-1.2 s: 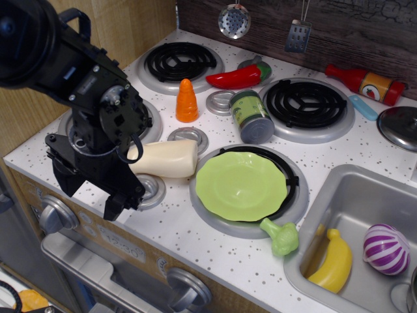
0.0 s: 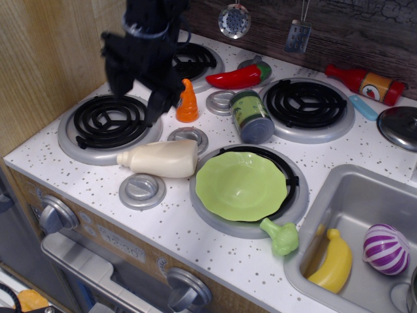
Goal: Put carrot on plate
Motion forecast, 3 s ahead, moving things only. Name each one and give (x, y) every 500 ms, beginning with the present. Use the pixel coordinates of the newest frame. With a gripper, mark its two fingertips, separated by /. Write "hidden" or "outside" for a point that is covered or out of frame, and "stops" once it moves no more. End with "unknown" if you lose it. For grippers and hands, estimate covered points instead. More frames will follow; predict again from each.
orange toy carrot: (187, 102) (187, 102) (187, 102) (187, 103) (186, 103) (205, 118) (223, 132)
black robot gripper: (119, 96)/(149, 125) (143, 85)/(171, 111) (167, 74)/(194, 96) (177, 93)/(201, 113) (176, 104)/(193, 118) (191, 122)/(215, 135) (205, 139)/(238, 151)

